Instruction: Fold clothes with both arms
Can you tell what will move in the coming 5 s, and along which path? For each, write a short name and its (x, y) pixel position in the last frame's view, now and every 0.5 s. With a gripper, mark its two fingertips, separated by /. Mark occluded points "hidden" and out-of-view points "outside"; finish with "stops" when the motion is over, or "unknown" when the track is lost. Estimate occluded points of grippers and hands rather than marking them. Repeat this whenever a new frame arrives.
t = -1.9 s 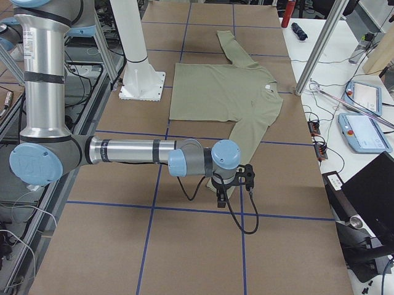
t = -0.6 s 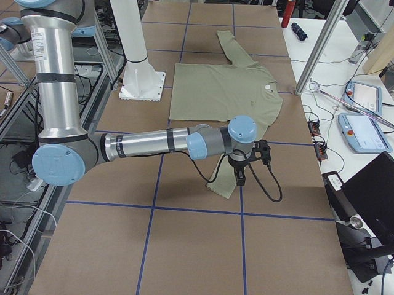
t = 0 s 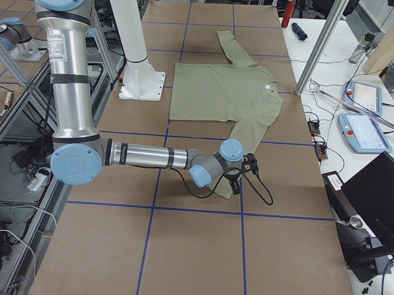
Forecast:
olive green long-sleeve shirt: (228, 100) (228, 100) (228, 100) (228, 100) (228, 100) (229, 99) (229, 99) (229, 97) (228, 94) (227, 93) (226, 91)
robot's right gripper: (230, 173)/(235, 190) (225, 176)/(230, 194) (223, 179)/(226, 196) (221, 181)/(225, 198) (220, 185)/(222, 196) (222, 187)/(223, 188) (228, 167)/(228, 168) (244, 135)/(244, 135) (251, 97)/(251, 97) (246, 58)/(246, 58) (231, 54)/(231, 55)

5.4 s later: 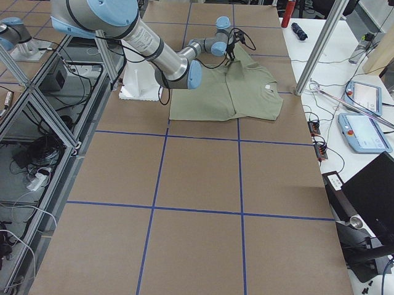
robot's left gripper: outside/(230, 3) outside/(230, 3) outside/(230, 4) (232, 10)/(231, 14) (225, 22)/(226, 27) (222, 27)/(224, 33) (222, 28)/(224, 34) (222, 29)/(224, 34) (222, 30)/(223, 35) stops
robot's right gripper: (232, 59)/(232, 60) (233, 53)/(234, 55) (231, 46)/(234, 55) (231, 44)/(232, 54) (234, 63)/(235, 73) (230, 91)/(232, 103) (229, 95)/(230, 108) stops

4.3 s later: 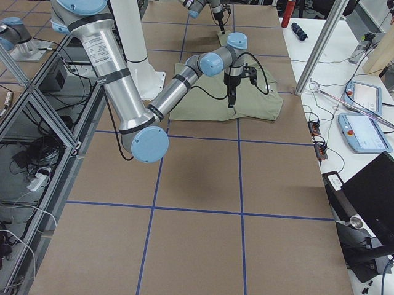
robot's left gripper: (222, 31)/(223, 35) (222, 32)/(222, 34) (222, 32)/(222, 33) (227, 33)/(227, 34) (240, 37)/(240, 37) (245, 41)/(246, 41) (237, 65)/(237, 65) (234, 82)/(235, 82) (227, 92)/(229, 92) (219, 90)/(226, 88) (222, 73)/(229, 71)
robot's right gripper: (229, 95)/(230, 107) (229, 93)/(230, 106) (228, 96)/(230, 109) (222, 106)/(224, 119) (219, 118)/(220, 132) (219, 121)/(221, 134) (220, 120)/(221, 134) (220, 121)/(221, 134) (221, 121)/(222, 135) (221, 119)/(223, 133) (221, 114)/(223, 128)

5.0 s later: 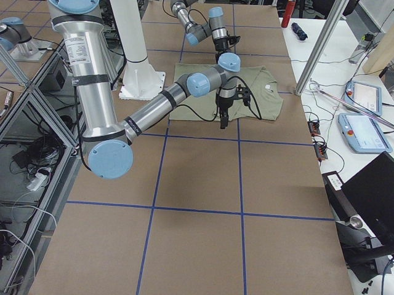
robot's left gripper: (222, 73)/(229, 71) (217, 53)/(221, 54) (211, 43)/(211, 46) (209, 41)/(209, 44) (209, 41)/(209, 44) (209, 41)/(209, 44) (209, 41)/(209, 44) (208, 40)/(209, 43) (208, 40)/(209, 43) (208, 41)/(208, 43) (197, 50)/(197, 54)
robot's right gripper: (221, 114)/(223, 128) (212, 106)/(212, 120) (192, 102)/(191, 114) (177, 104)/(175, 115) (175, 110)/(173, 121) (173, 111)/(171, 121) (173, 113)/(171, 122) (172, 115)/(170, 123) (171, 117)/(170, 120) (171, 115)/(171, 116) (175, 108)/(174, 109)

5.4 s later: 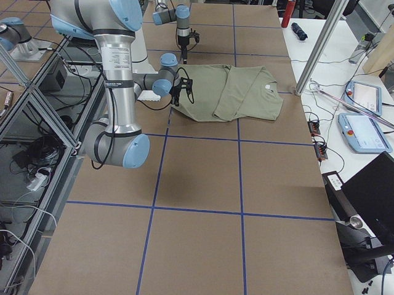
olive green long-sleeve shirt: (226, 93) (226, 93) (226, 93) (227, 93) (227, 93) (227, 93) (226, 91) (216, 88) (210, 87) (215, 89) (219, 90)
robot's left gripper: (183, 58)/(185, 64) (180, 63)/(181, 70) (180, 63)/(181, 69) (179, 63)/(180, 69) (179, 66)/(180, 68) (179, 66)/(179, 67) (177, 57)/(177, 58) (167, 52)/(167, 52) (157, 44)/(157, 44) (171, 41)/(171, 41) (195, 36)/(195, 36)
robot's right gripper: (177, 105)/(177, 106) (179, 104)/(179, 104) (180, 103)/(180, 103) (180, 103)/(180, 103) (180, 103)/(180, 104) (180, 103)/(180, 104) (179, 100)/(178, 101) (164, 93)/(164, 94) (156, 86)/(156, 87) (178, 86)/(178, 87) (205, 85)/(205, 86)

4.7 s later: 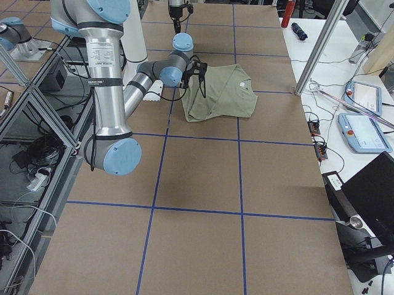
olive green long-sleeve shirt: (217, 90) (221, 89) (224, 89) (226, 89) (227, 90) (227, 90) stops
robot's left gripper: (182, 38)/(182, 38) (204, 37)/(204, 37) (221, 40)/(221, 40) (231, 48)/(231, 48) (234, 53)/(234, 53) (235, 54)/(235, 55) (236, 54)/(236, 55) (237, 54)/(237, 54) (238, 54)/(238, 54) (238, 53)/(238, 54) (237, 50)/(240, 55)
robot's right gripper: (191, 86)/(190, 87) (215, 85)/(215, 86) (233, 91)/(232, 92) (244, 100)/(244, 100) (250, 100)/(249, 100) (251, 101)/(251, 101) (253, 102)/(253, 102) (254, 104)/(254, 104) (255, 102)/(255, 103) (256, 102)/(256, 103) (257, 97)/(254, 107)

